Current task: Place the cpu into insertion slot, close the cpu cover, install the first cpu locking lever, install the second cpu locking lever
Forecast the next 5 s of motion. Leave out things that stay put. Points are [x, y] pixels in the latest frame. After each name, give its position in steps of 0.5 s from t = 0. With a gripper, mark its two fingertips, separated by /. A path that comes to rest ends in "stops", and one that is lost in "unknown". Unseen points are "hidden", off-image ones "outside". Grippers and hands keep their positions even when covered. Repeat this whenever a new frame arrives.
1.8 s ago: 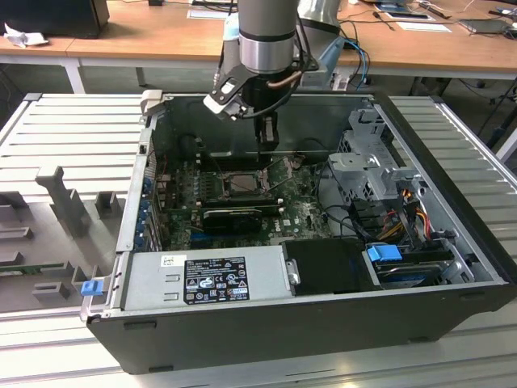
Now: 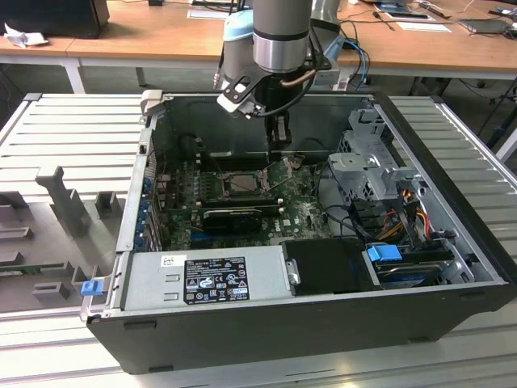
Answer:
gripper: [275, 161]/[274, 161] [278, 161]/[277, 161] [284, 161]/[284, 161] [289, 161]/[289, 160] [295, 161]/[295, 160] [300, 162]/[299, 161] [302, 166]/[302, 166] [297, 169]/[297, 169] [294, 169]/[294, 169] stops

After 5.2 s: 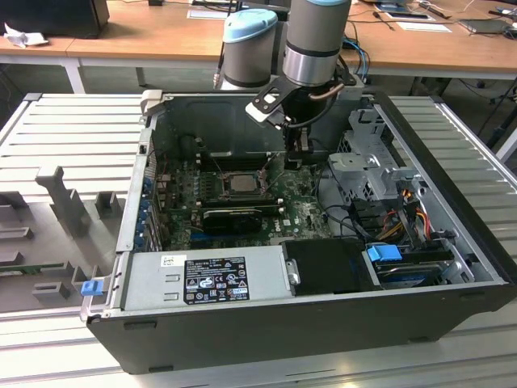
metal CPU socket cover: [272, 171] [270, 171] [268, 171] [265, 171] [262, 172] [257, 175] [252, 178] [247, 182] stops
gripper: [289, 169]/[289, 169] [287, 170]/[287, 169] [284, 170]/[284, 169] [280, 170]/[280, 169] [278, 170]/[278, 169] [276, 170]/[276, 170] [273, 170]/[273, 170] [271, 170]/[270, 170] [268, 170]/[268, 170] [267, 173]/[267, 172] [266, 175]/[266, 174]

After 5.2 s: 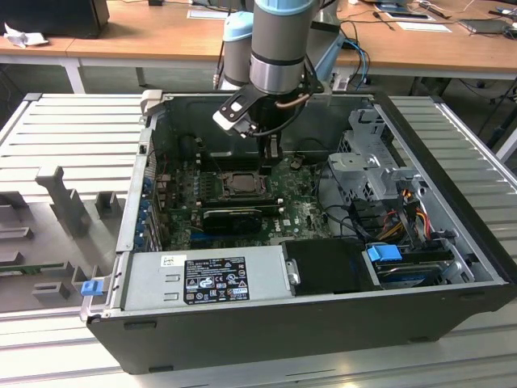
gripper: [264, 175]/[264, 175] [260, 178]/[260, 178] [257, 178]/[257, 178] [253, 178]/[253, 178] [250, 178]/[250, 178] [245, 179]/[245, 178] [243, 179]/[243, 178] [242, 179]/[242, 178] [242, 177]/[242, 176] stops

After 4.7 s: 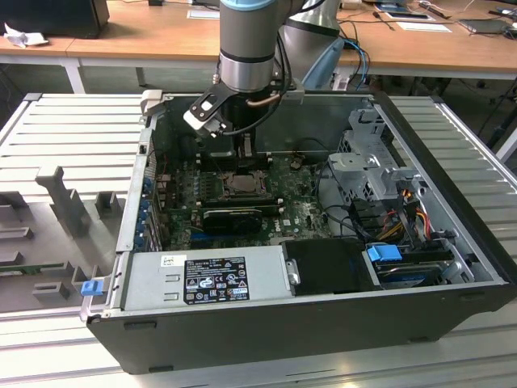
gripper: [242, 175]/[242, 175] [242, 173]/[242, 173] [242, 171]/[242, 171] [242, 169]/[242, 169] [242, 166]/[242, 165] [243, 159]/[243, 159] stops

